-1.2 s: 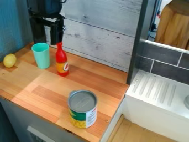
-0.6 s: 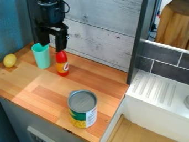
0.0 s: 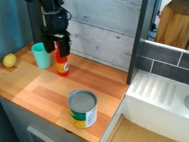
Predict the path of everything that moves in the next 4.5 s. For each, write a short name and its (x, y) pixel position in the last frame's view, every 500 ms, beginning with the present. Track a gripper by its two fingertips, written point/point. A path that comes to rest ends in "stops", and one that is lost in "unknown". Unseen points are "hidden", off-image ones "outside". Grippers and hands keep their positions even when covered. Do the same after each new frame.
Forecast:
red sauce bottle: (62, 60) (62, 61) (49, 58) (9, 59) (2, 63) (4, 66) stops
black robot gripper: (50, 52)/(64, 57) (51, 54)/(61, 57) (36, 50)/(44, 52) (5, 48)/(7, 50) (0, 52)/(0, 54) (0, 55)/(1, 57) (0, 57)/(1, 58) (0, 54)/(2, 56) (5, 45)/(12, 48) (19, 27)/(34, 29)

